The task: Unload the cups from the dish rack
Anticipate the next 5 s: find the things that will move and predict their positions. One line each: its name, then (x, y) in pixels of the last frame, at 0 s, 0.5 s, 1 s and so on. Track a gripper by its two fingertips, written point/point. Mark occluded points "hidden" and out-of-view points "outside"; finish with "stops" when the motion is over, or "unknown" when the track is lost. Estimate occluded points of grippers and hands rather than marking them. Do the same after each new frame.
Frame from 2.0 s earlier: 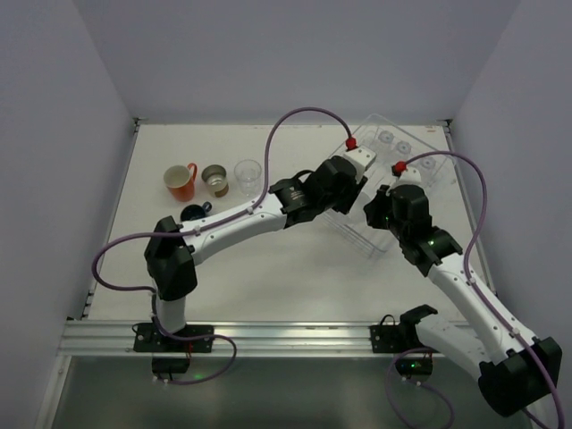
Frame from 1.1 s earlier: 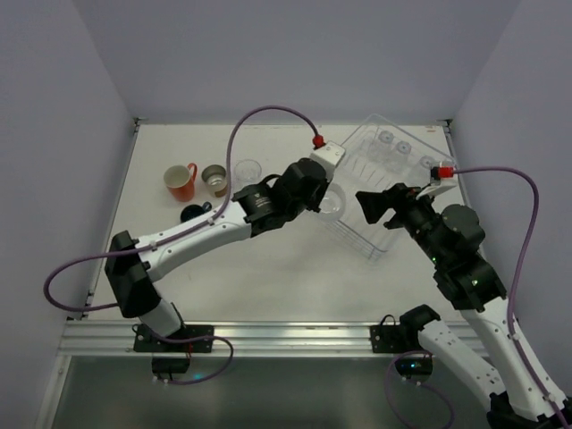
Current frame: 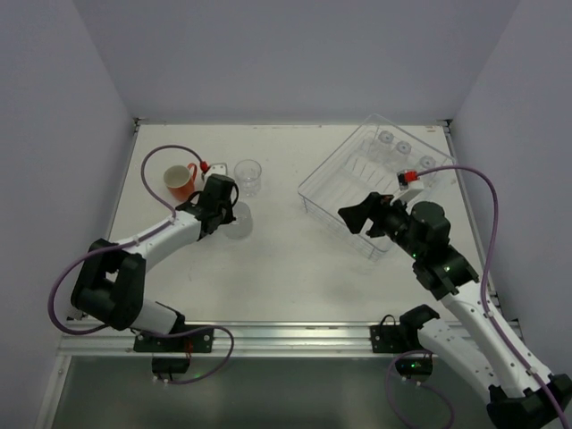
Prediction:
small clear glass: (382, 146) (382, 146) (382, 146) (382, 146) (382, 146) (382, 146) (382, 146) (381, 143) (370, 137) (322, 200) (320, 203)
robot's left gripper: (222, 213)/(226, 212) (212, 201)/(239, 198) (219, 167)/(249, 172) (230, 185)/(258, 197) (230, 185)/(259, 197) (230, 185)/(259, 197) (231, 186)/(260, 198) (232, 188)/(261, 199) (254, 185)/(277, 196) (294, 196)/(309, 204) (311, 204)/(317, 207)
robot's right gripper: (340, 209)/(361, 208) (342, 204)/(365, 204) (366, 171)/(386, 177) (378, 134)/(393, 140) (384, 127)/(403, 134) (380, 123)/(401, 130) (379, 132)/(397, 137) (380, 130)/(394, 134) (376, 120)/(388, 125) (330, 189)/(333, 193) (328, 191)/(329, 194)

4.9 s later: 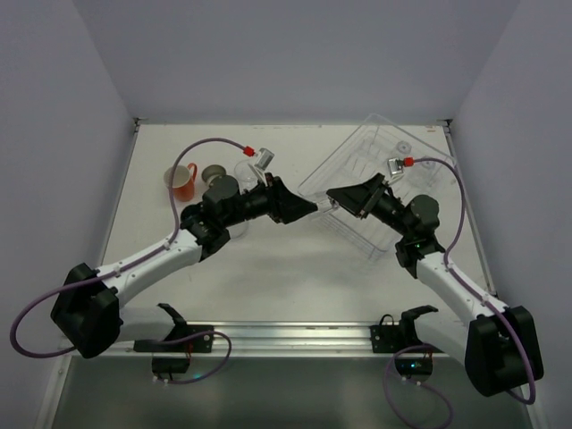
small clear glass: (321, 203) (317, 201) (277, 204) hidden hidden (258, 231) stops
robot's left gripper: (309, 202)/(317, 206) (315, 207)/(316, 207) (278, 211)/(279, 211) (265, 239)/(266, 239) (262, 238)/(272, 242) (254, 223)/(281, 238) (252, 180)/(283, 196) (228, 192)/(260, 209) (229, 192)/(260, 209) (228, 191)/(260, 208) (233, 192)/(264, 208)
robot's right gripper: (328, 190)/(329, 194) (325, 190)/(326, 193) (325, 199)/(334, 203) (338, 202)/(358, 205) (342, 203)/(362, 206) (347, 200)/(369, 204) (379, 163)/(405, 176) (399, 133)/(424, 146) (400, 141)/(423, 151) (396, 146)/(414, 153) (393, 142)/(406, 147)

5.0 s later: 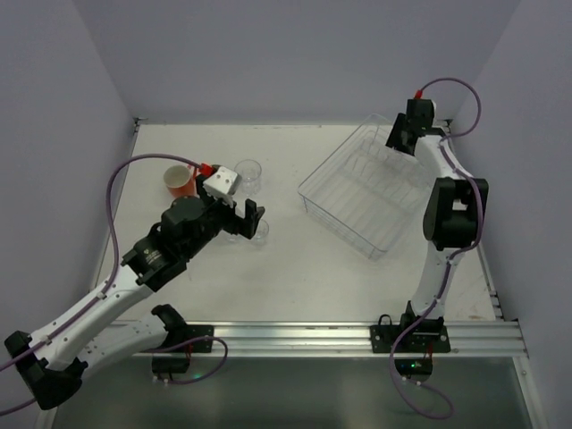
small clear glass: (396, 154) (348, 165) (320, 195) (308, 197) (278, 188) hidden hidden hidden (256, 228) stops
robot's left gripper: (232, 192)/(263, 208) (260, 191)/(287, 208) (295, 199)/(312, 209) (310, 203)/(311, 203) (273, 196)/(273, 196) (260, 221)/(261, 221) (261, 228)/(261, 228) (262, 229)/(264, 230) (253, 222)/(268, 232) (247, 183)/(279, 199) (224, 196)/(256, 212)
robot's right gripper: (392, 144)/(406, 149) (362, 142)/(374, 146) (330, 191)/(333, 192) (324, 196)/(325, 197) (323, 205)/(328, 206) (329, 209)/(343, 209) (331, 210)/(346, 210) (331, 209)/(348, 209) (336, 202)/(355, 205) (385, 168)/(409, 180) (415, 152)/(435, 164)

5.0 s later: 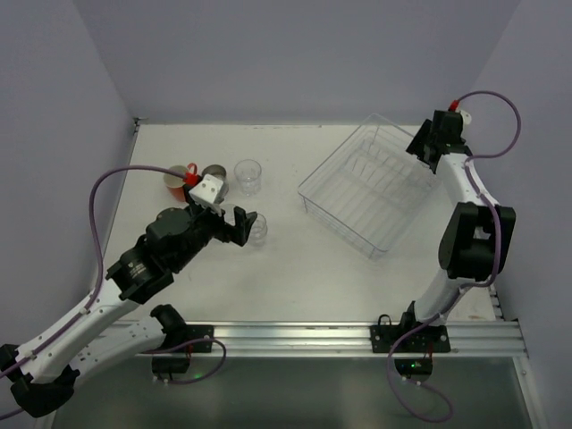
small clear glass: (423, 171) (423, 171) (423, 171) (418, 138) (336, 178) (322, 196) (315, 194) (287, 189) hidden hidden (256, 221)
robot's left gripper: (224, 197)/(256, 213) (224, 195)/(256, 211) (225, 195)/(257, 212) (240, 196)/(270, 214) (285, 193)/(309, 208) (309, 196)/(323, 206) (316, 199)/(316, 200) (280, 199)/(281, 199) (255, 229)/(256, 229) (259, 220)/(259, 220) (259, 221)/(259, 221)
robot's right gripper: (416, 150)/(436, 161) (420, 154)/(440, 163) (420, 159)/(434, 164) (420, 126)/(435, 133) (343, 176)/(350, 179) (333, 194)/(335, 195) (329, 190)/(329, 192) (327, 201)/(329, 201) (332, 210)/(345, 209) stops

